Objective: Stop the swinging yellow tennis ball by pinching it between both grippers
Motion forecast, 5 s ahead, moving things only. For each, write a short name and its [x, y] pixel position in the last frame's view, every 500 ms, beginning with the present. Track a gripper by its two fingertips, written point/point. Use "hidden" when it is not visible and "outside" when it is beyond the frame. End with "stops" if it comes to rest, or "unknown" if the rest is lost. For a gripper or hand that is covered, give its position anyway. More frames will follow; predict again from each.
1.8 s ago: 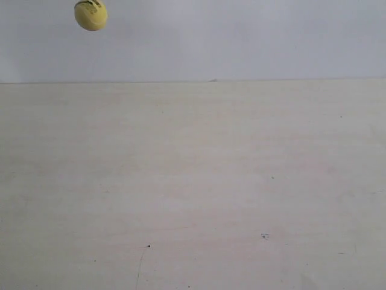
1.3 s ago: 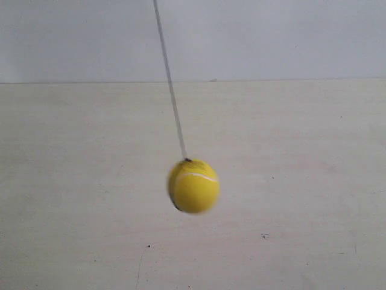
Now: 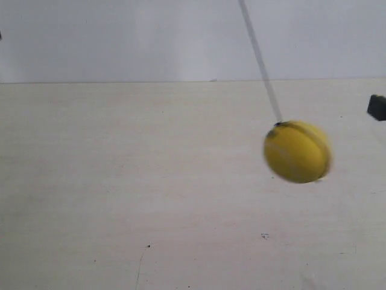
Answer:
yellow tennis ball: [297, 152] [141, 84] [87, 65] [182, 80] [234, 85] [221, 82] [178, 86] [146, 96] [170, 107] [165, 119] [180, 96]
robot's left gripper: outside [59, 85]/[61, 87] [86, 103]/[87, 104] [88, 107]/[90, 109] [111, 107]/[112, 109] [120, 110]/[121, 112] [125, 102]/[126, 105] [125, 105]/[125, 107] [125, 109]/[125, 111] [127, 109]/[128, 112] [128, 109]/[128, 112]
robot's right gripper: outside [303, 117]/[303, 117] [263, 127]/[263, 127] [254, 118]/[254, 118] [245, 113]/[245, 113] [237, 111]/[237, 111] [210, 112]/[210, 112] [209, 116]/[209, 116] [208, 109]/[208, 109] [204, 109]/[204, 109] [202, 106]/[202, 106]

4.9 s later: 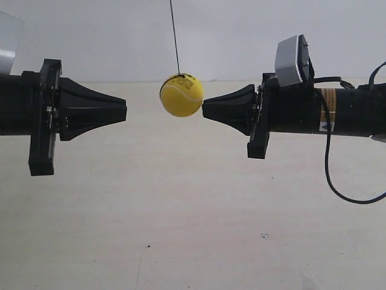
yellow tennis ball: [182, 95] [173, 99] [169, 105] [179, 121] [173, 123] [171, 124] [171, 126] [174, 126] [178, 127] [181, 131] [180, 139]
robot's left gripper: [128, 109]/[128, 112] [128, 109]/[128, 112] [145, 117]/[145, 119] [147, 117]/[147, 120] [147, 117]/[147, 120] [147, 117]/[147, 120] [147, 117]/[147, 120] [149, 118]/[149, 121] [154, 125]/[154, 128] [159, 128]/[159, 131] [159, 128]/[159, 131]
robot's right gripper: [202, 108]/[202, 108] [197, 109]/[197, 109] [194, 111]/[194, 111] [194, 111]/[194, 111] [193, 114]/[193, 114] [192, 115]/[192, 115] [192, 118]/[192, 118] [192, 119]/[192, 119] [192, 119]/[192, 119] stops

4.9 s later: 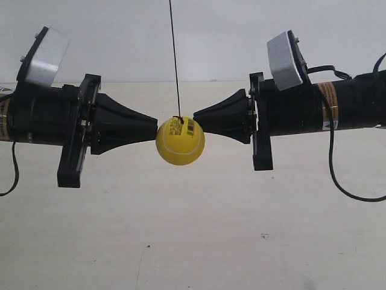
yellow tennis ball: [180, 141] [179, 131] [178, 126] [179, 130] [180, 137] [177, 135] [176, 134] [176, 136] stops
robot's left gripper: [159, 128]/[159, 131] [159, 128]/[159, 131] [159, 128]/[159, 131] [159, 128]/[159, 131] [159, 128]/[159, 131] [159, 128]/[159, 131] [157, 130]/[158, 133] [157, 131]/[157, 133] [157, 131]/[157, 133] [157, 132]/[157, 135] [152, 132]/[152, 134]
robot's right gripper: [192, 121]/[192, 121] [208, 117]/[208, 117] [213, 115]/[213, 115] [209, 117]/[209, 117] [209, 115]/[209, 115] [209, 116]/[209, 116] [193, 124]/[193, 124] stops

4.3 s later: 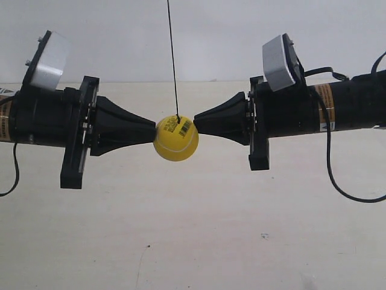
yellow tennis ball: [176, 138] [174, 139] [173, 139] [173, 138] [173, 139] [176, 146] [175, 142] [176, 147] stops
robot's left gripper: [157, 131]/[157, 133] [156, 133]/[156, 135] [149, 130]/[150, 133] [149, 133]/[149, 135] [149, 133]/[149, 135] [129, 100]/[130, 103] outside outside stops
robot's right gripper: [192, 124]/[192, 124] [192, 126]/[192, 126] [212, 115]/[212, 115] [213, 120]/[213, 120] [213, 120]/[213, 120] [222, 94]/[222, 94] outside outside stops

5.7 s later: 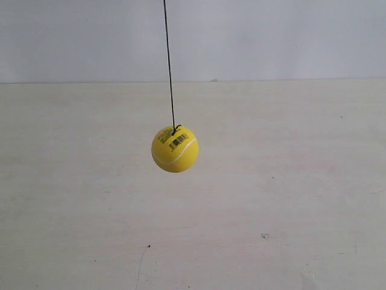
yellow tennis ball: [175, 149] [177, 159] [176, 155] [176, 154] [177, 160] [177, 158] [176, 158] [176, 165] [178, 166] [177, 169] [177, 173]

